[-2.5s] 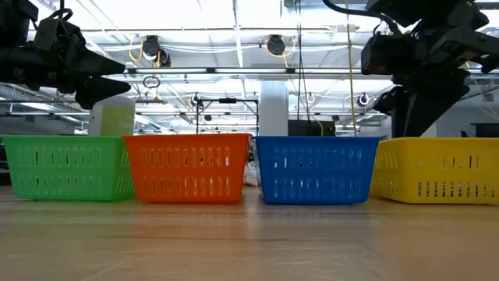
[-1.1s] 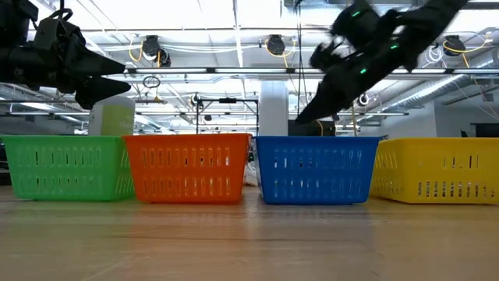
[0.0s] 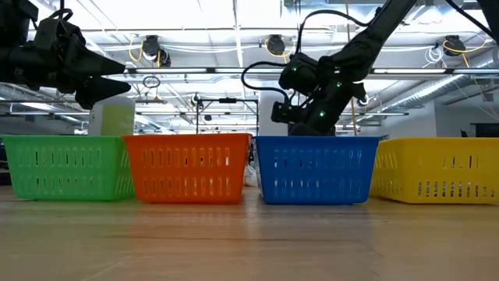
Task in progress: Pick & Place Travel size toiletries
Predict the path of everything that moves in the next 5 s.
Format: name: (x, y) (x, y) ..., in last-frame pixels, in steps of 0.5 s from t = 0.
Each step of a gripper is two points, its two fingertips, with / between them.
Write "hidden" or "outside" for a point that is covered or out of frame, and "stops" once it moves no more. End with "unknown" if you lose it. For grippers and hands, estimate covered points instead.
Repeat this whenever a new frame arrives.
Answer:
clear bag with pastel contents: hidden hidden (291, 125) (296, 114) (307, 99) (308, 110) (312, 165) stops
robot's left gripper: (132, 87)/(127, 70) (132, 86)/(127, 70) (132, 86)/(127, 70) (132, 86)/(127, 70) (132, 86)/(127, 70) (132, 87)/(127, 70) (132, 86)/(127, 70) (133, 74)/(127, 57) (133, 94)/(133, 76) (172, 112)/(182, 102) (227, 145)/(242, 141)
robot's right gripper: (292, 176)/(292, 175) (292, 153)/(292, 153) (298, 115)/(297, 116) (300, 105)/(300, 106) (316, 88)/(315, 89) (317, 85)/(312, 89) (322, 86)/(305, 92) (323, 50)/(313, 57) (310, 38)/(308, 50) (309, 51)/(308, 60) (309, 52)/(308, 60)

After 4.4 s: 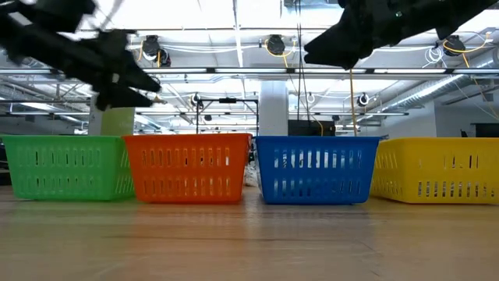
white vanity kit packet: (239, 172) (239, 172) (238, 173) (232, 148) (227, 123) hidden hidden hidden hidden (263, 91) (265, 82)
robot's left gripper: (157, 106)/(164, 92) (226, 136)/(240, 131) (217, 173)/(233, 171) (231, 154)/(232, 154) (234, 92)/(235, 92) (212, 115)/(216, 114) (213, 158)/(224, 157) (214, 168)/(220, 168) (240, 112)/(240, 112) (260, 78)/(260, 78) (265, 69)/(265, 69)
robot's right gripper: (309, 50)/(308, 59) (310, 52)/(308, 60) (311, 55)/(309, 63) (310, 54)/(309, 62) (293, 78)/(296, 87) (293, 76)/(296, 85) (294, 79)/(297, 88) (294, 80)/(297, 88) (293, 82)/(297, 91) (284, 75)/(286, 89) (282, 71)/(282, 85)

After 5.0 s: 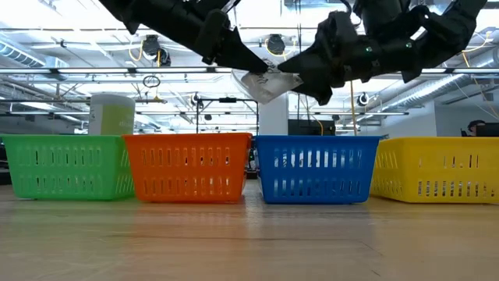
white vanity kit packet: (265, 82) (269, 85) (288, 93) (314, 101) (315, 124) (317, 131) stops
robot's left gripper: (265, 69)/(265, 69) (265, 67)/(265, 67) (241, 49)/(247, 46) (222, 48)/(232, 46) (222, 48)/(232, 46) (217, 57)/(228, 55) (196, 140)/(208, 141) (184, 174)/(197, 178) (196, 173)/(196, 173) (230, 136)/(230, 137) (261, 91)/(261, 92)
robot's right gripper: (282, 71)/(282, 85) (283, 74)/(283, 75) (294, 82)/(294, 83) (329, 91)/(326, 94) (328, 74)/(314, 93) (327, 66)/(310, 88) (319, 71)/(306, 90) (319, 72)/(306, 90) (307, 83)/(301, 96) (297, 91)/(298, 105) (296, 90)/(298, 105)

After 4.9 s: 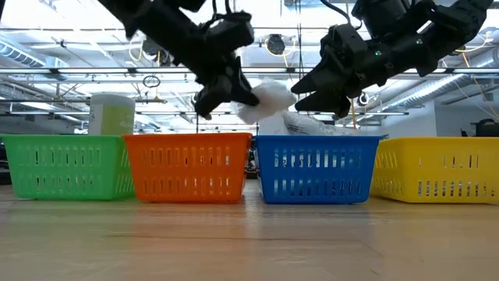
white vanity kit packet: (318, 131) (318, 131) (318, 131) (318, 131) (318, 131) (315, 136) (312, 141) (310, 144) (311, 141) (313, 138) (313, 138)
bag of white cotton balls: (264, 101) (268, 96) (272, 90) (282, 86) (295, 83) (297, 95) (300, 107) (301, 118) (297, 125) (291, 126) (288, 128)
blue plastic basket: (316, 169) (316, 169) (316, 169) (316, 169) (316, 169) (312, 169) (308, 169) stops
robot's left gripper: (256, 99)/(256, 99) (265, 87)/(265, 88) (267, 85)/(268, 87) (262, 72)/(265, 71) (227, 32)/(236, 24) (215, 49)/(227, 44) (212, 55)/(224, 51) stops
robot's right gripper: (296, 91)/(298, 106) (293, 78)/(294, 93) (293, 80)/(293, 84) (292, 80)/(292, 80) (314, 83)/(314, 83) (341, 116)/(340, 116) (328, 109)/(321, 119) (327, 65)/(311, 86) (306, 115)/(303, 123) (293, 95)/(290, 100) (297, 139)/(298, 141)

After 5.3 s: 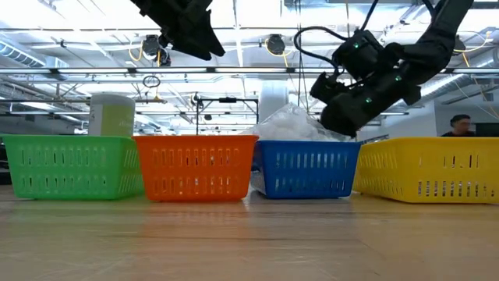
round mirror in clear wrap: hidden hidden hidden hidden hidden hidden hidden (203, 109) (208, 79) (201, 89) (190, 135)
robot's left gripper: (211, 58)/(223, 54) (206, 65)/(218, 61) (154, 110)/(171, 110) (157, 139)/(176, 135) (155, 160)/(174, 160) (157, 161)/(167, 161) (166, 158)/(166, 158) (206, 113)/(206, 113) (228, 48)/(228, 48) (208, 67)/(208, 67) (205, 86)/(204, 84)
robot's right gripper: (300, 146)/(300, 148) (307, 143)/(305, 146) (302, 74)/(300, 81) (301, 85)/(300, 91) (301, 86)/(299, 92) (301, 86)/(299, 92) (301, 86)/(299, 92) (302, 89)/(301, 95) (301, 91)/(301, 96) (309, 56)/(306, 64) (324, 41)/(319, 50)

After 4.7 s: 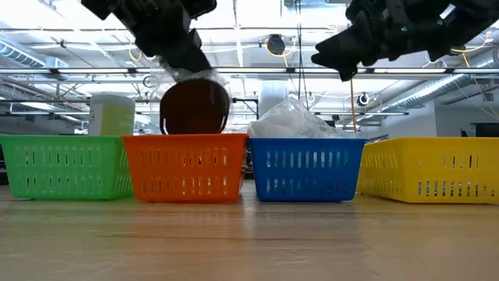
round mirror in clear wrap: (193, 108) (187, 152) (188, 168) (188, 180) stops
robot's left gripper: (206, 78)/(206, 78) (206, 87)/(203, 81) (215, 69)/(210, 53) (176, 115)/(184, 113) (177, 162)/(189, 161) (176, 175)/(189, 176) (183, 174)/(189, 174) (183, 172)/(197, 172) (185, 173)/(207, 169) (186, 184)/(203, 182) (185, 180)/(195, 178)
robot's right gripper: (318, 48)/(313, 57) (328, 39)/(323, 49) stops

